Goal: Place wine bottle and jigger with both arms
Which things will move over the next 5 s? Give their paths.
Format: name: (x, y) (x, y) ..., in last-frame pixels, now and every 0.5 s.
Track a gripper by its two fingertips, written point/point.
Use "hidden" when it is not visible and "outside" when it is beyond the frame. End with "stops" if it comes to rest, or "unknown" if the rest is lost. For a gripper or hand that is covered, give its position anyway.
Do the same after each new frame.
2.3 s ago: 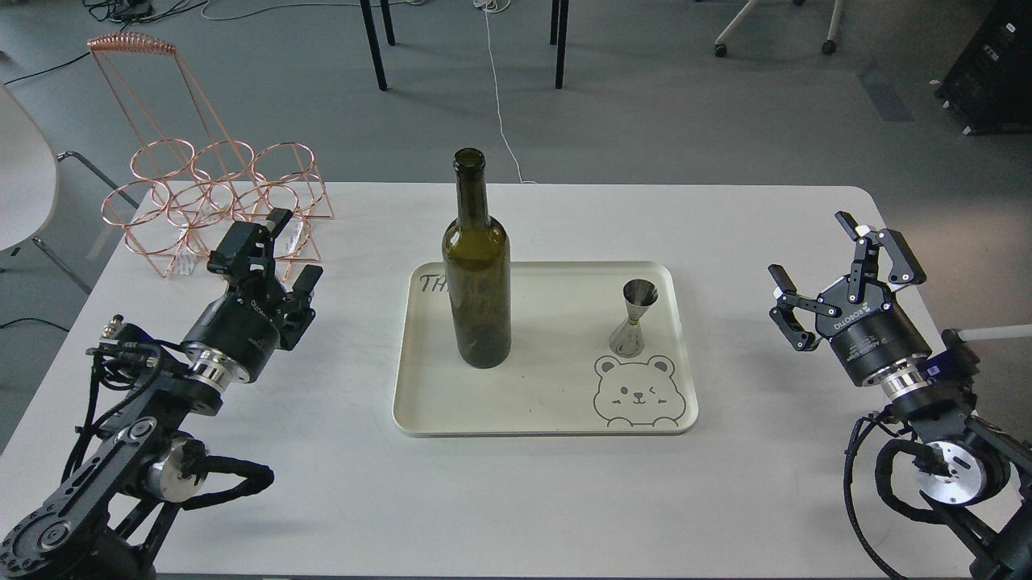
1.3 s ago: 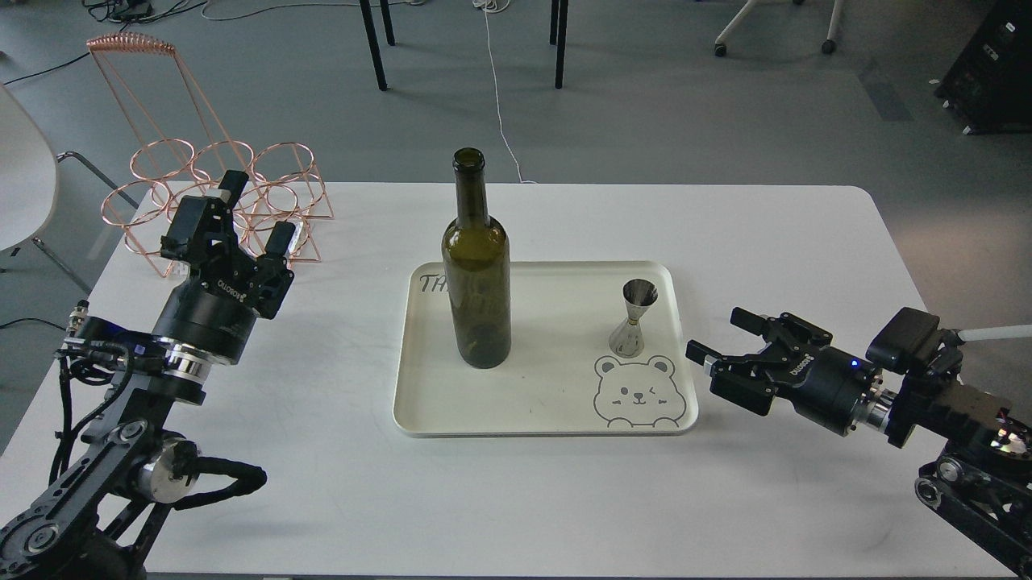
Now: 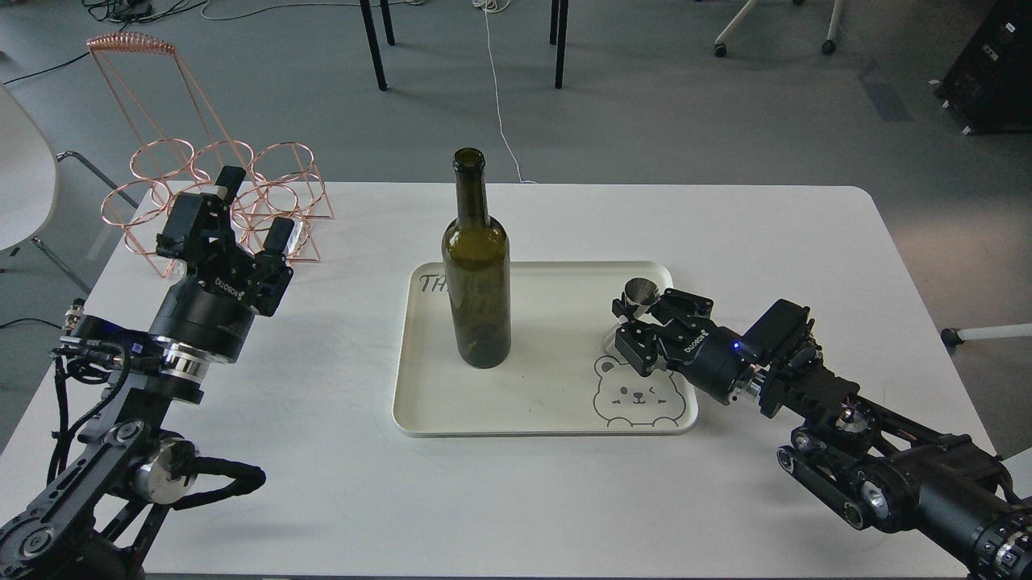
steel jigger: (634, 317) (731, 253) (824, 269) (827, 310) (816, 322) stops
robot's left gripper: (240, 171)/(291, 218) (240, 169)/(293, 217) (242, 167)/(295, 214) (242, 168)/(295, 216) (243, 169)/(296, 216) (244, 168)/(297, 216) (235, 142)/(285, 190) (374, 229)/(334, 193) (444, 239)/(403, 186) (486, 230)/(446, 181) (512, 211)/(493, 189)
robot's right gripper: (608, 306)/(619, 297) (702, 211)/(715, 205) (818, 252)/(832, 249) (802, 296)/(822, 293) (787, 319)/(838, 309) (893, 342)/(947, 335) (848, 190)/(823, 247) (797, 205)/(754, 263) stops

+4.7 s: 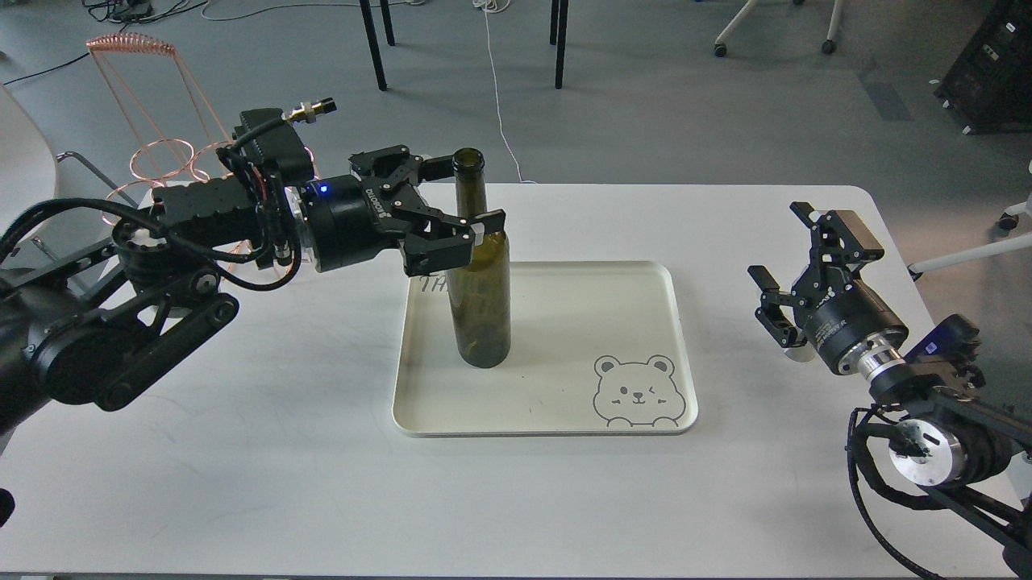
dark green wine bottle: (477, 269) (477, 260) (447, 185) (269, 87) (226, 102) (227, 110) (231, 122) (238, 136) (248, 162) (255, 178) (253, 183)
robot's left gripper: (506, 221)/(468, 174) (515, 201)/(507, 191) (486, 92)/(478, 83) outside outside outside (223, 4)/outside (228, 28)/(213, 24) (244, 65)/(230, 61) (253, 92)/(230, 87) (263, 102)/(207, 88)
robot's right gripper: (797, 206)/(756, 264) (792, 211)/(752, 269) (782, 217)/(745, 275) (787, 218)/(749, 275) (783, 218)/(746, 275) stops

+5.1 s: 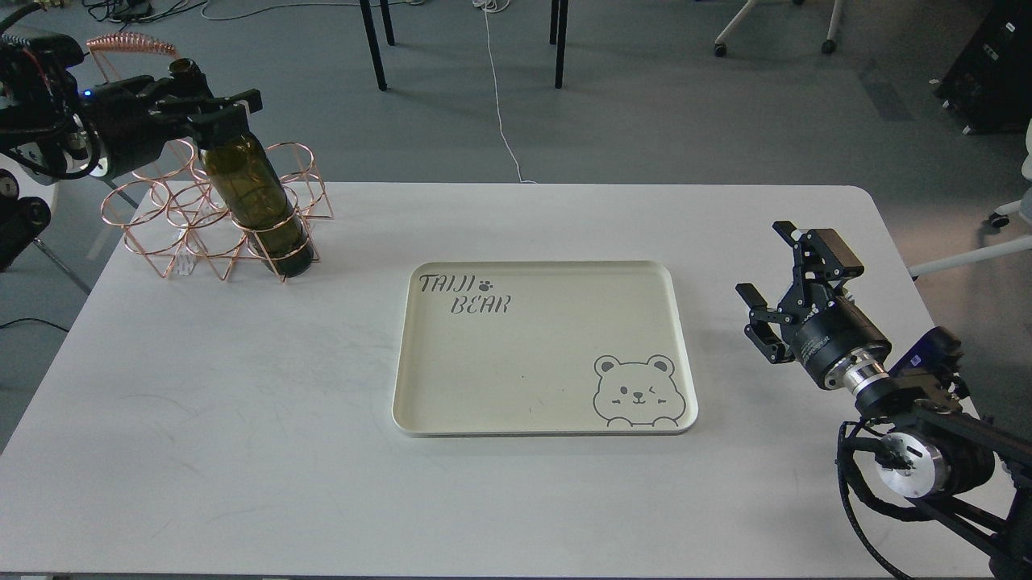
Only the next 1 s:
robot's left gripper: (264, 102)/(206, 89) (211, 131)/(156, 123) (323, 49)/(324, 96)
robot's right gripper: (780, 225)/(743, 281) (772, 221)/(735, 278) (776, 196)/(732, 252)

